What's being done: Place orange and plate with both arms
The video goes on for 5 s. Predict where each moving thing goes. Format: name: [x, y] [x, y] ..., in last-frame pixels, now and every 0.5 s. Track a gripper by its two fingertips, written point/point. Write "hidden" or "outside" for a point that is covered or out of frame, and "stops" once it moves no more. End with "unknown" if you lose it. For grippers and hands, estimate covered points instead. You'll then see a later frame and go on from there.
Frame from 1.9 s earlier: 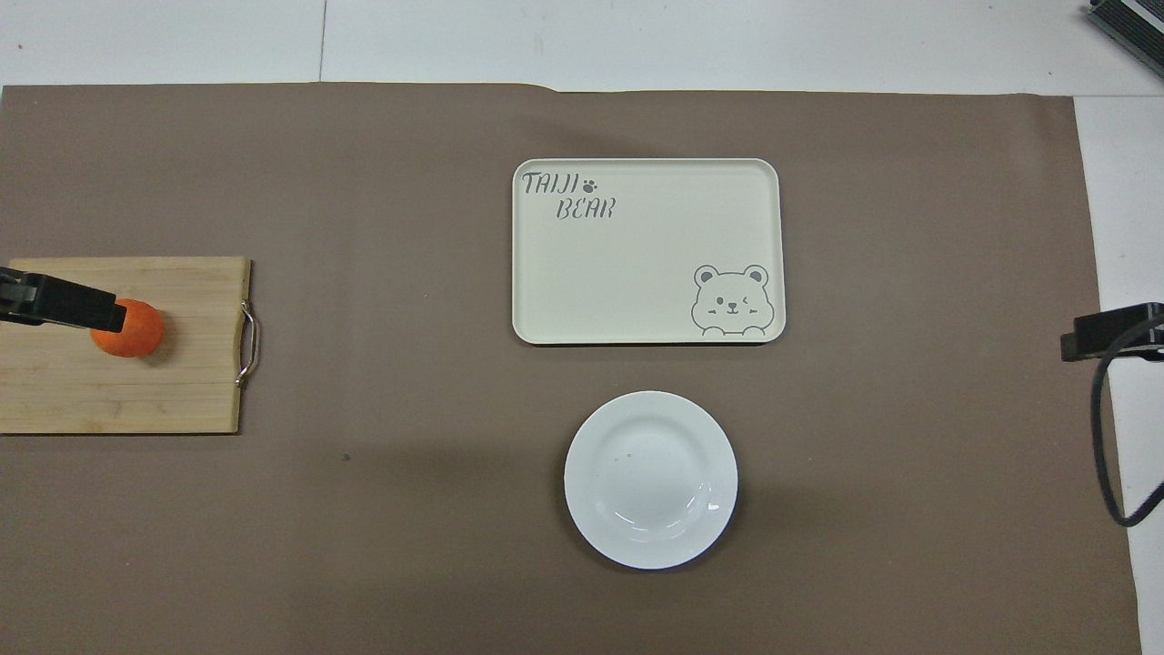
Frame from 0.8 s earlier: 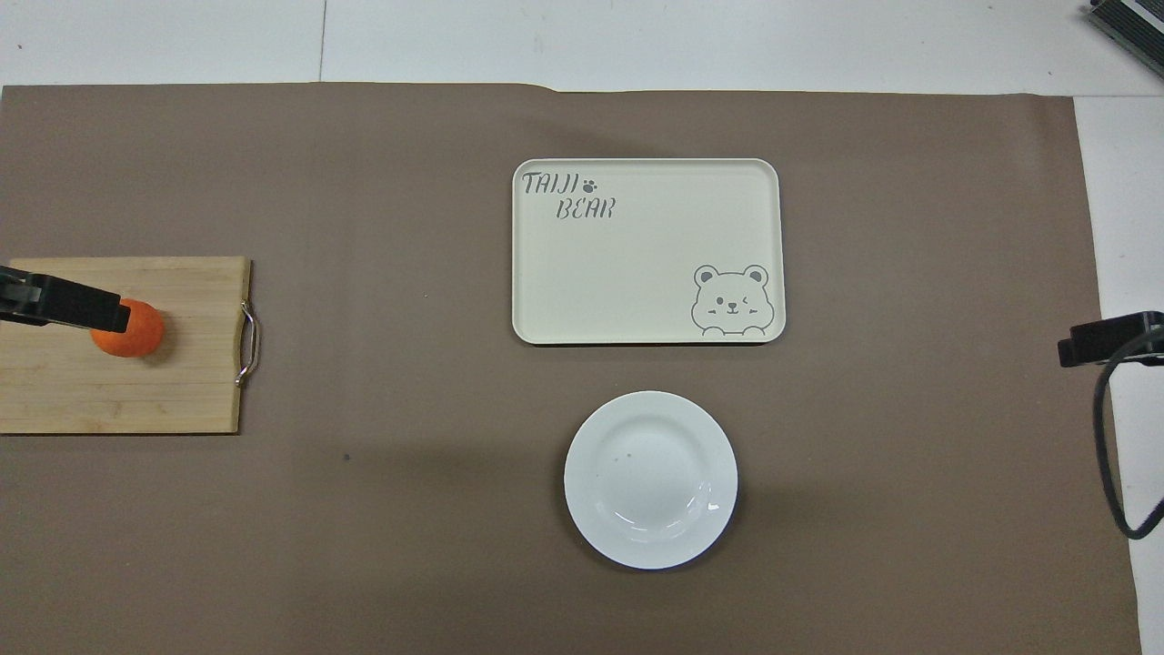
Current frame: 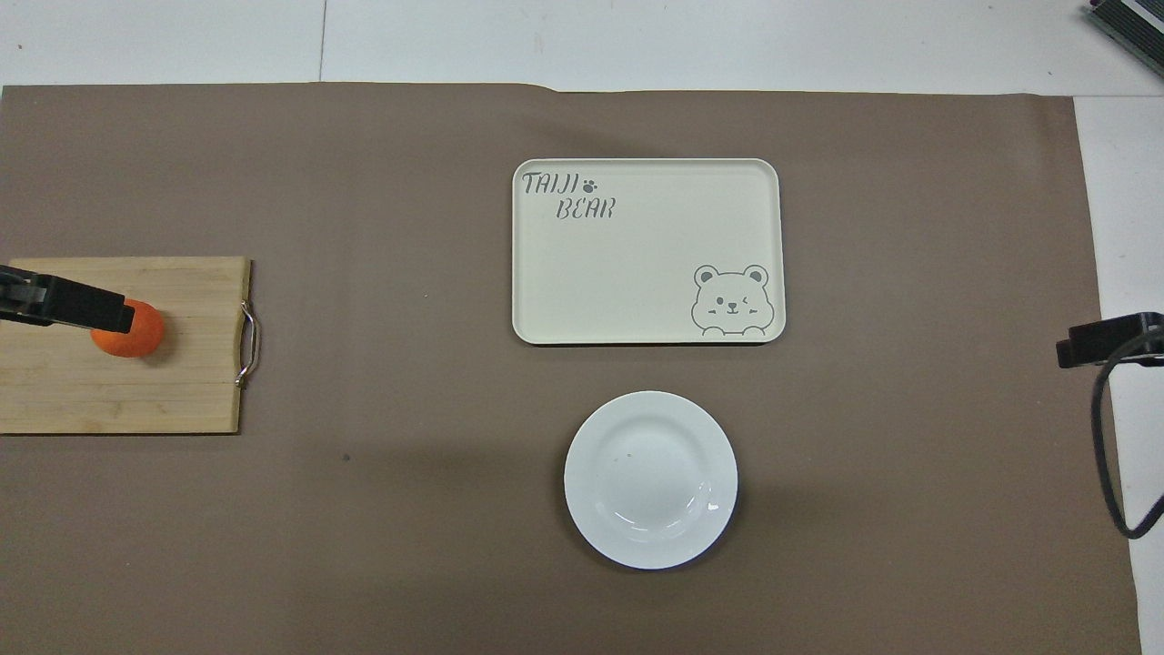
robot's left gripper: [117, 316]/[10, 301] [119, 316]/[12, 301] [122, 315]/[15, 300] [123, 315]/[16, 299] [123, 301]/[17, 285] [96, 283]/outside [89, 283]/[4, 266] [135, 292]/[65, 275] [137, 321]/[71, 304] [149, 329]/[85, 313] [146, 327]/[95, 313]

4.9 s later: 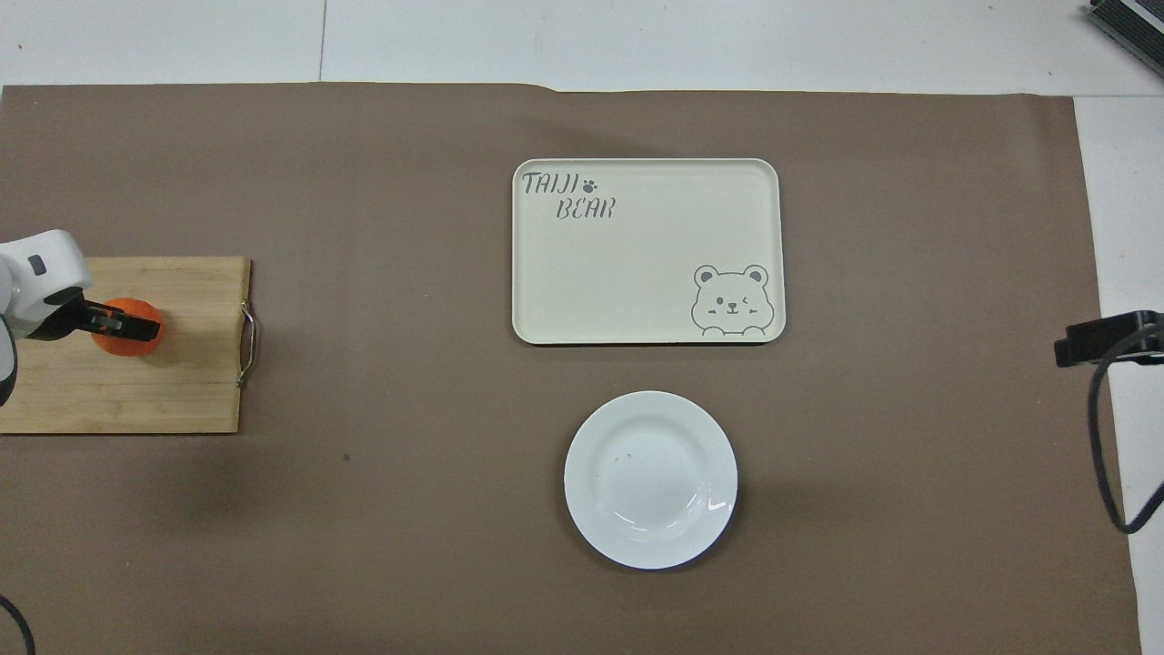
orange: [127, 327] [140, 315] [225, 314] [391, 343] hidden hidden hidden hidden hidden [649, 482] [649, 482]
robot's left gripper: [146, 327]/[94, 313] [157, 319]/[105, 303] [238, 319]/[189, 296] [419, 340]/[367, 322] [604, 419]/[547, 407] [659, 454]/[601, 441] [678, 476]/[623, 463] [677, 478]/[618, 464] [663, 470]/[594, 455] [538, 406]/[464, 395] [349, 327]/[271, 313]

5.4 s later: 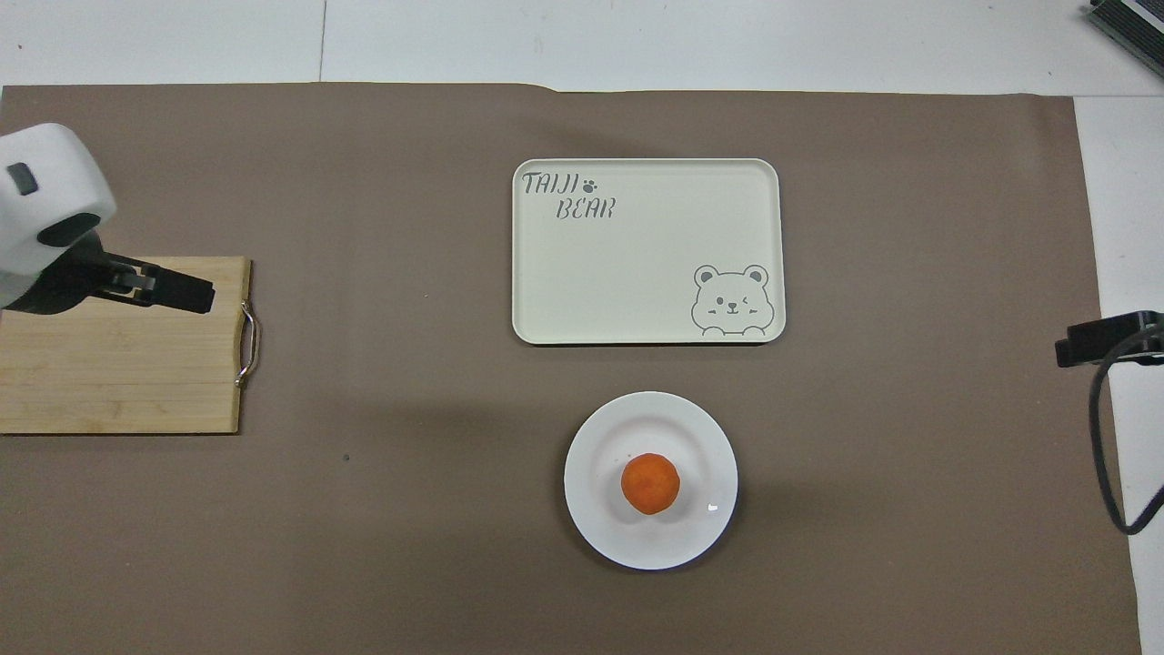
orange: [649, 482] [649, 482] [649, 482] [649, 482] [649, 482] [649, 482] [649, 482] [649, 482] [642, 481] [633, 478] [624, 461]
robot's left gripper: [201, 296]/[108, 279] [107, 287]/outside [107, 302]/[2, 285] [113, 331]/[9, 313] [104, 328]/outside [104, 326]/outside stops
robot's right gripper: outside/[1067, 353] [1094, 332]/[1003, 333] [957, 348]/[889, 345] [850, 383]/[797, 390] [785, 417]/[740, 424] [754, 439]/[713, 444] [733, 449]/[693, 454] [727, 464]/[688, 465] [709, 471]/[693, 472] [701, 471]/[698, 471] [713, 450]/[712, 450]

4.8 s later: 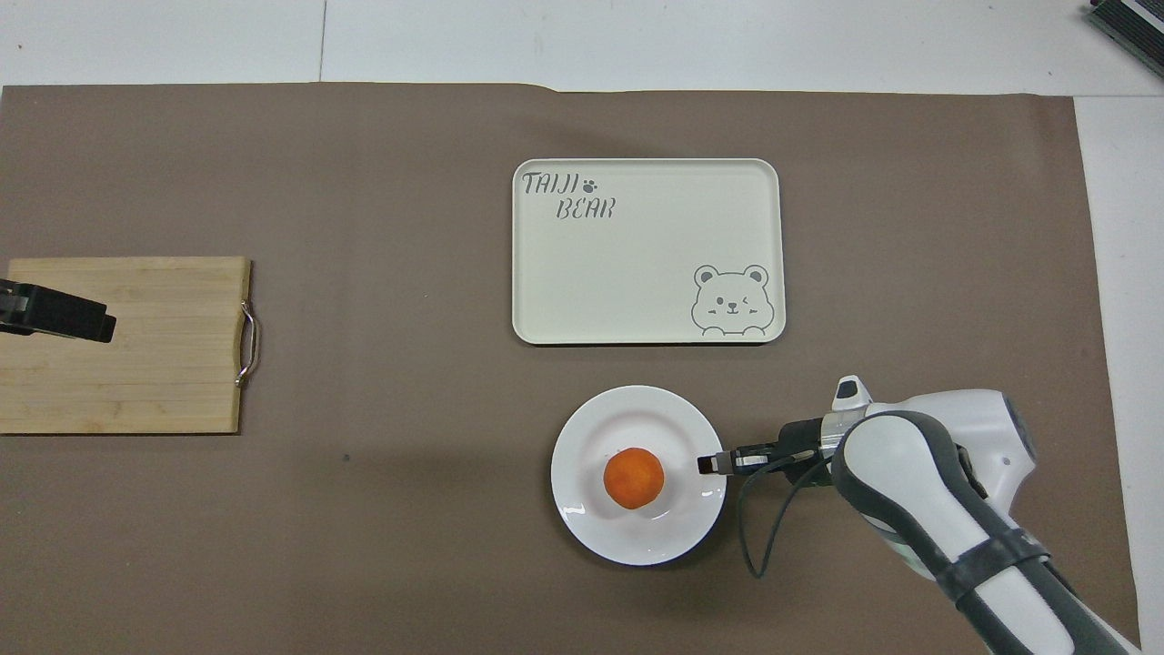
orange: [633, 477] [618, 438] [645, 365] [648, 328] [649, 216] [607, 212] [590, 224] [601, 241] stops
white round plate: [638, 475] [664, 442] [687, 384] [689, 344] [682, 245] [641, 234] [624, 242] [634, 257] stops
robot's right gripper: [703, 465]/[700, 465] [732, 433]/[730, 433] [758, 381]/[757, 381] [764, 286]/[762, 285] [716, 223]/[715, 221] [685, 237]/[683, 236] [690, 257]/[688, 256] [699, 262]/[697, 261] [733, 271]/[710, 261] [790, 258]/[744, 255] [863, 244]/[800, 246]

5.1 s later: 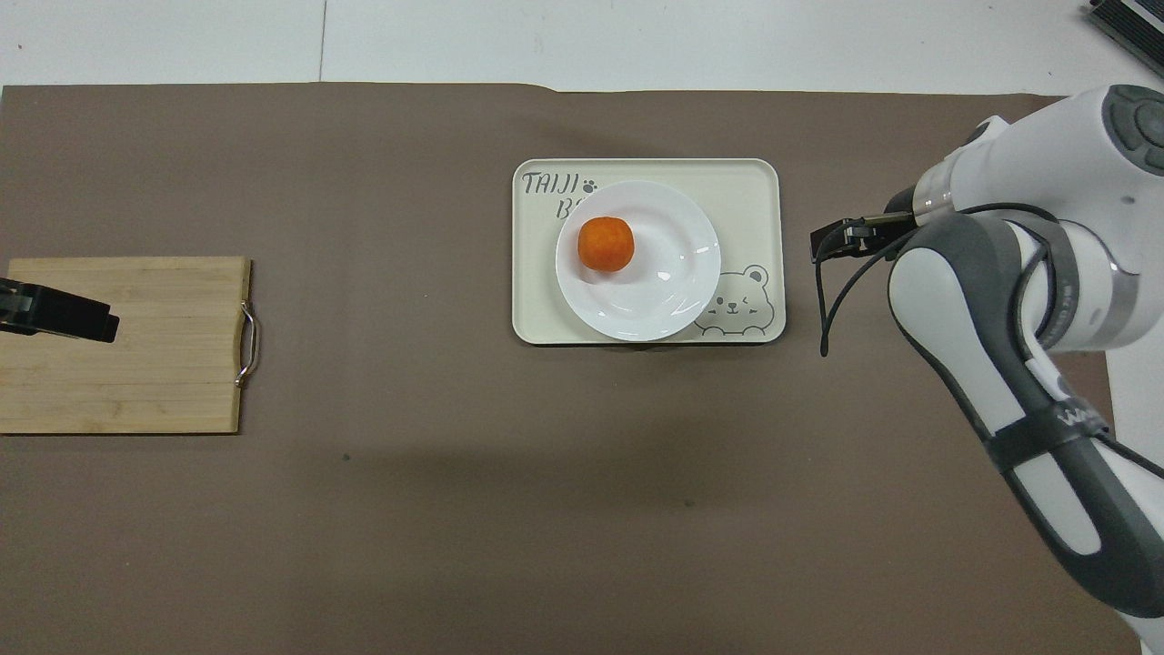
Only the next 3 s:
robot's right gripper: [885, 252]/[817, 254] [988, 265]/[906, 268] [1070, 286]/[976, 281] outside/[1084, 298] outside/[1111, 327] outside/[1070, 347] [1158, 367]/[1054, 355]

